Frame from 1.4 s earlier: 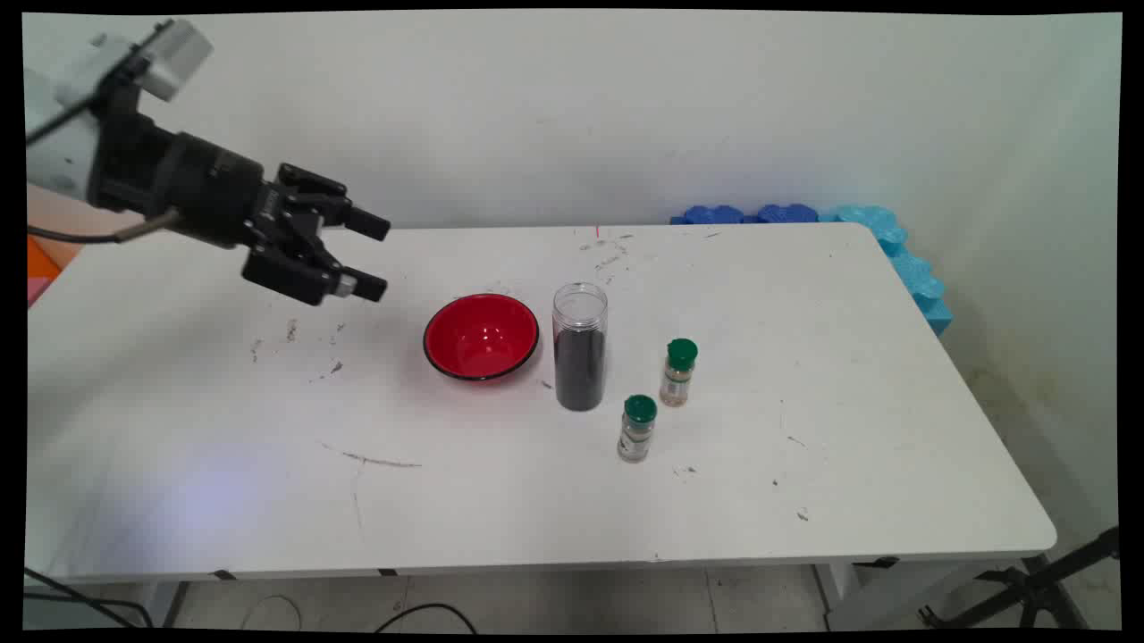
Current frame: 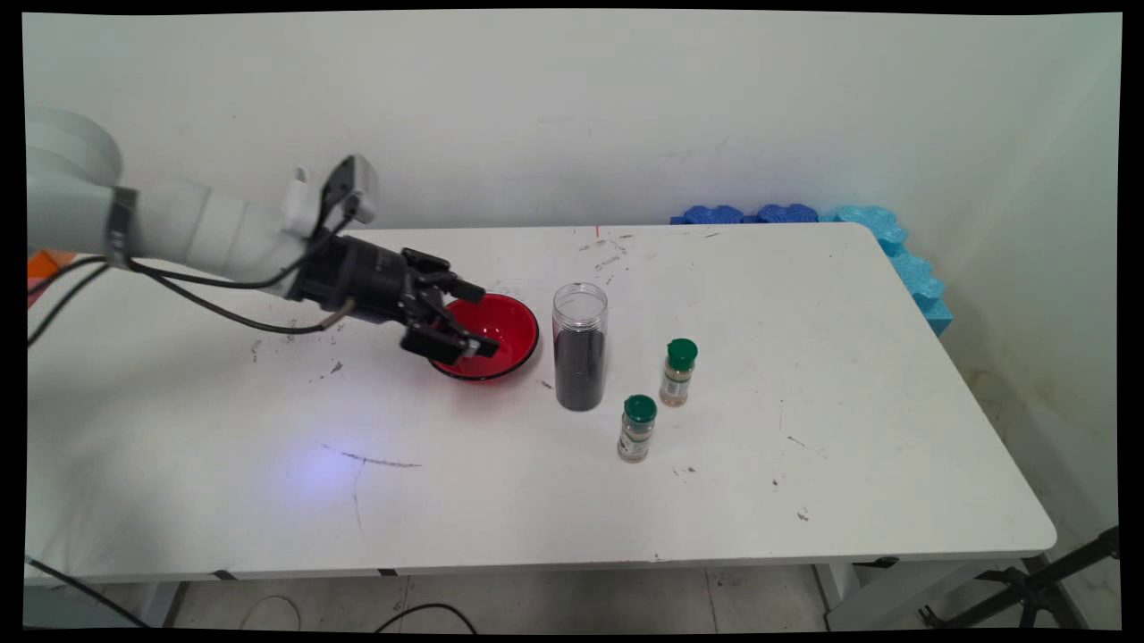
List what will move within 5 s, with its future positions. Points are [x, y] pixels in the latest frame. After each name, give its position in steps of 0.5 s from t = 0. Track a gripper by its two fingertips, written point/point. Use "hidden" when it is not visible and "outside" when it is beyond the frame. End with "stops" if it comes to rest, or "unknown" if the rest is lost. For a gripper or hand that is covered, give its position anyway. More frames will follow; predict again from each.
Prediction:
clear jar of black grains: [579, 347] [579, 347] [579, 347] [579, 347] [581, 347] [570, 341] [532, 327] [482, 313] [446, 312] [436, 318] [442, 334]
robot gripper: [495, 350]/[483, 296] [528, 355]/[515, 303] [561, 360]/[548, 309] [584, 363]/[571, 314] [585, 363]/[575, 321] [568, 356]/[559, 321] [526, 340]/[521, 305] [472, 321]/[473, 290] [437, 315]/[440, 292] [446, 317]/[438, 309] [460, 329]/[439, 329]

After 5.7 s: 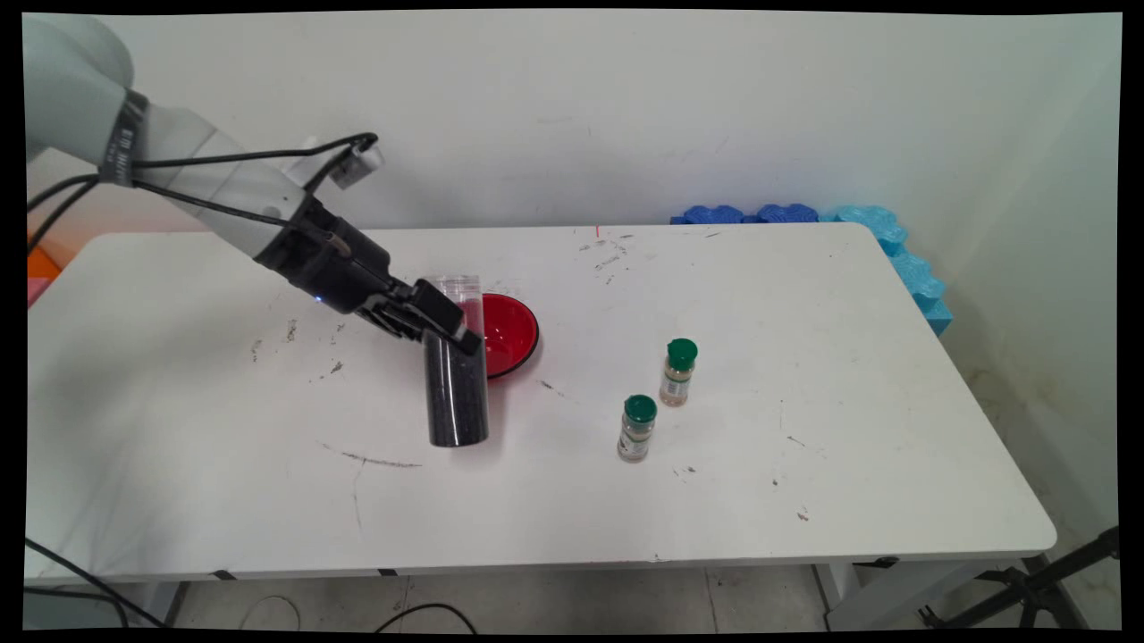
clear jar of black grains: [454, 359] [469, 374] [484, 389] [507, 387] [523, 375] [530, 363] [535, 345] [538, 326] [539, 315] [541, 305] [542, 296]
robot gripper: [479, 347]/[441, 355] [492, 354]/[449, 368] [504, 361]/[456, 380] [526, 353]/[476, 380] [535, 340]/[491, 374] [540, 327]/[496, 367] [539, 309]/[499, 353] [538, 293]/[499, 340] [537, 282]/[502, 332] [537, 272]/[504, 324] [536, 262]/[506, 317]

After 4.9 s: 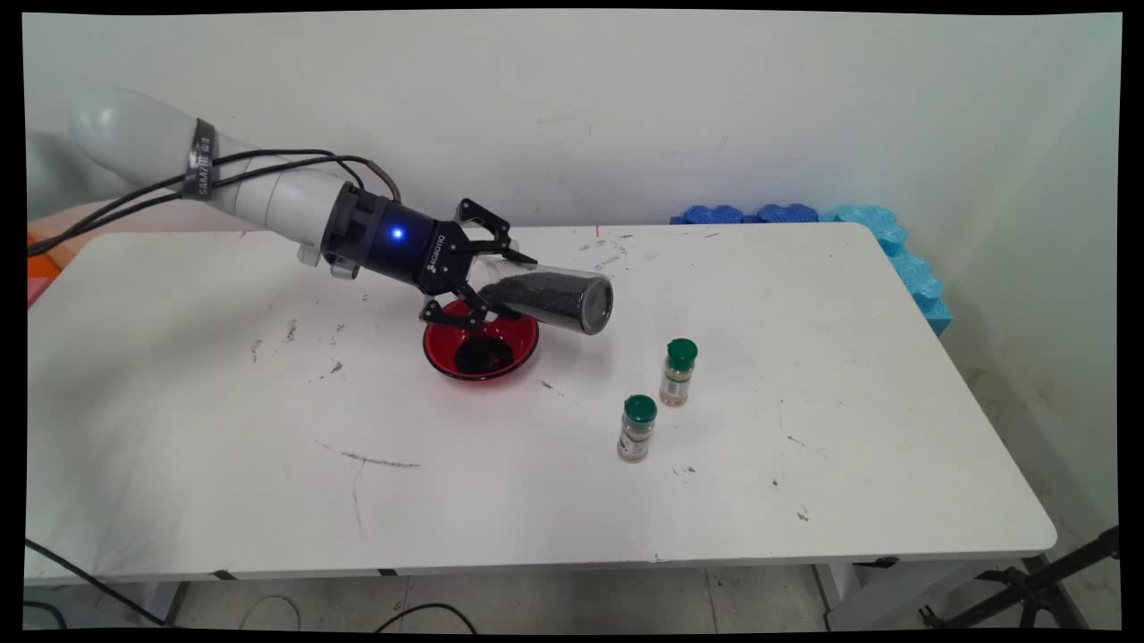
clear jar of black grains: [542, 296] [542, 291] [542, 289] [529, 297] [517, 303] [503, 301] [497, 285] [496, 258] [505, 236] [516, 223] [525, 226]
robot gripper: [536, 263]/[506, 318] [536, 259]/[508, 314] [536, 257]/[508, 313] [528, 264]/[493, 316] [519, 270]/[479, 318] [509, 270]/[466, 307] [506, 256]/[465, 282] [509, 234]/[476, 246] [518, 220]/[491, 218] [527, 219]/[504, 204] [526, 235]/[511, 208]

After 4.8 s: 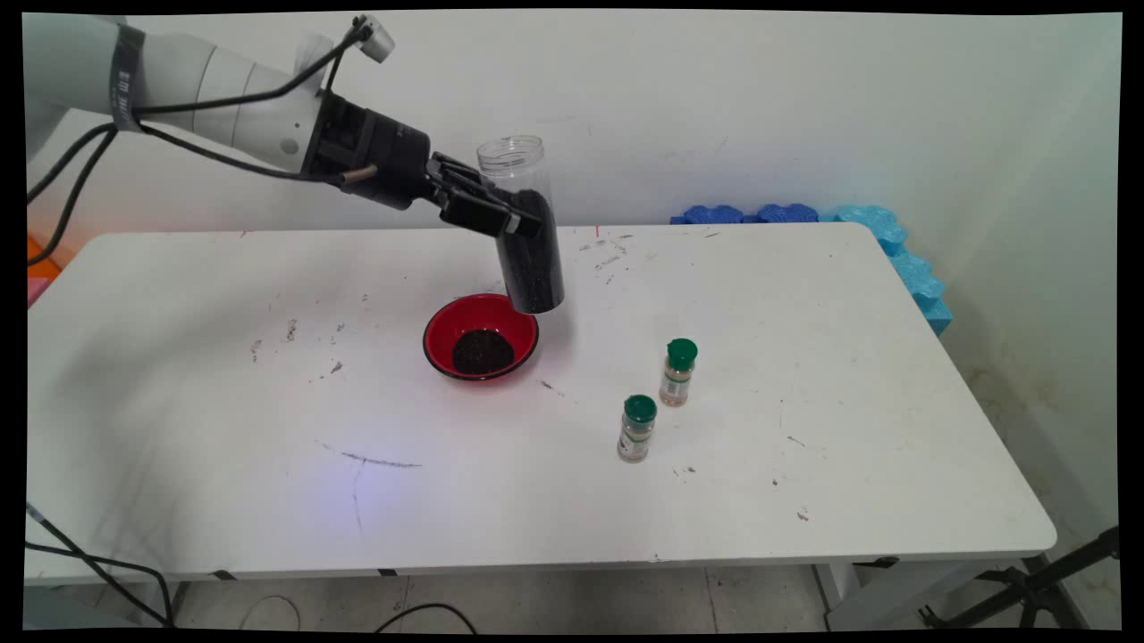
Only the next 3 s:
clear jar of black grains: [522, 223] [529, 230] [543, 260] [558, 293] [572, 321] [580, 335] [583, 347]
robot gripper: [529, 229]/[511, 205] [522, 244]/[511, 212] [538, 275]/[528, 241] [554, 307]/[545, 271] [571, 335]/[562, 298] [580, 351]/[571, 313] [583, 361]/[574, 324]

